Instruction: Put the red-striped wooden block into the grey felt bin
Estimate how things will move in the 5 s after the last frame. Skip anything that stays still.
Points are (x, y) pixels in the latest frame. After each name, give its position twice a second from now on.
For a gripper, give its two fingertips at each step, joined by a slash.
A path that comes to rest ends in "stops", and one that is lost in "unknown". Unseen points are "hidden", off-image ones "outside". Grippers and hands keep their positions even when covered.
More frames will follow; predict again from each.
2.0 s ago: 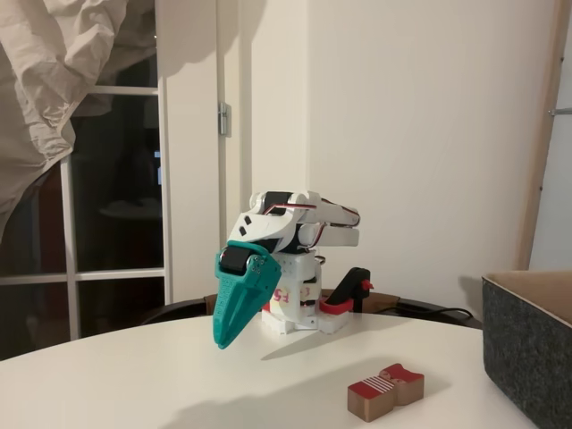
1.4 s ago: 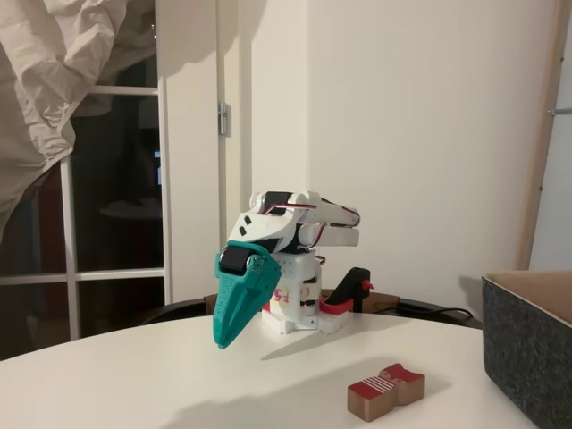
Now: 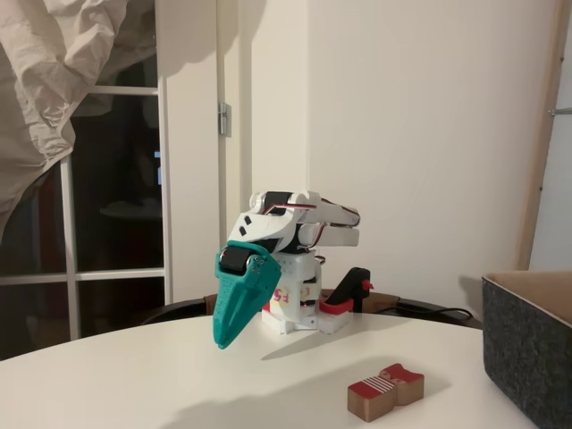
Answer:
teal gripper: (222, 347)/(218, 342) (222, 347)/(218, 342) (221, 343)/(216, 338) (217, 308)/(210, 298) (237, 229)/(240, 210) (329, 233)/(360, 202) (380, 250)/(428, 224) (368, 288)/(417, 293) (361, 317)/(408, 344) (354, 341)/(395, 381) (358, 373)/(395, 415)

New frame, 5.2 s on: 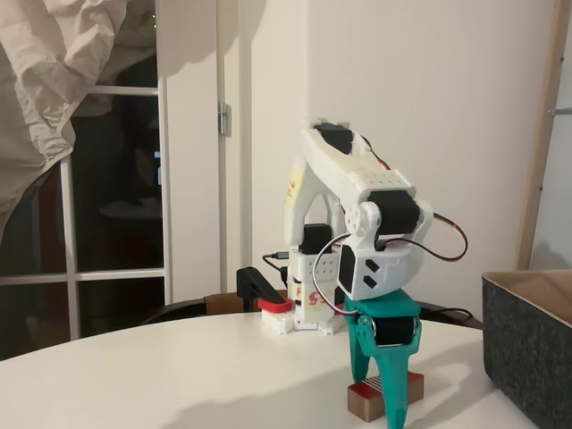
red-striped wooden block: (385, 391) (397, 397) (404, 398) (408, 397) (412, 396) stops
teal gripper: (359, 385)/(395, 427) (370, 400)/(389, 427) (384, 410)/(408, 427) (401, 418)/(444, 427) (418, 426)/(480, 427) (406, 427)/(436, 427) (375, 424)/(339, 427) (377, 388)/(310, 395) (389, 363)/(319, 372) (403, 352)/(343, 363) (416, 340)/(366, 354)

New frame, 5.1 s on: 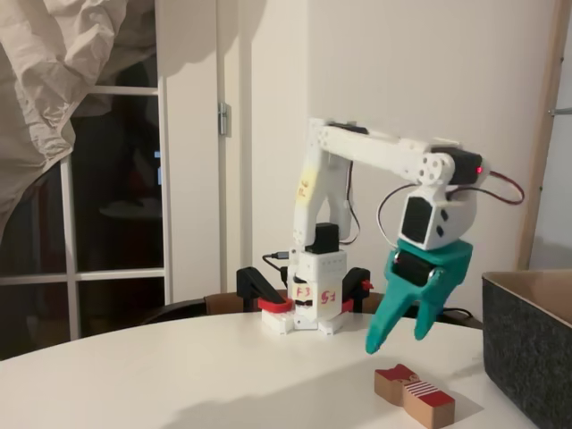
red-striped wooden block: (414, 396) (414, 396) (414, 396) (412, 397) (408, 399) (403, 400) (396, 401) (383, 390) (366, 353) (374, 313) (489, 259)
teal gripper: (419, 338)/(371, 352) (427, 363)/(382, 382) (431, 386)/(391, 411) (422, 395)/(389, 423) (413, 398)/(392, 419) (408, 400)/(393, 416) (399, 401)/(387, 419) (382, 390)/(374, 406) (370, 350)/(356, 368) (383, 308)/(367, 324) (496, 255)/(490, 256)

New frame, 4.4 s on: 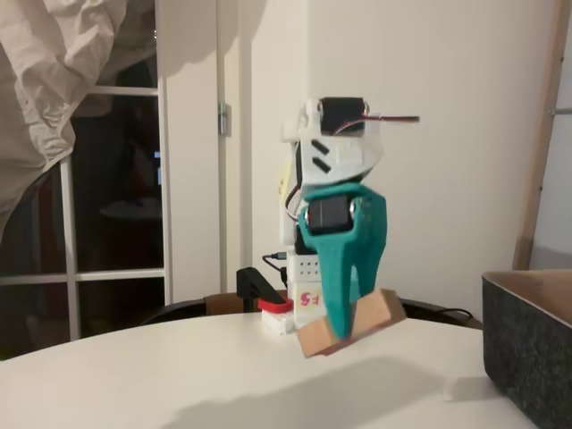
red-striped wooden block: (351, 324) (466, 270) (566, 223) hidden hidden hidden hidden hidden hidden hidden hidden
teal gripper: (360, 319)/(342, 338) (474, 265)/(465, 269) (570, 223)/(570, 212) (570, 252)/(570, 223) (444, 242)/(437, 216) (317, 232)/(301, 209) (189, 222)/(166, 202) (185, 276)/(170, 262) (181, 330)/(174, 322) (187, 345)/(183, 339) (188, 346)/(183, 339)

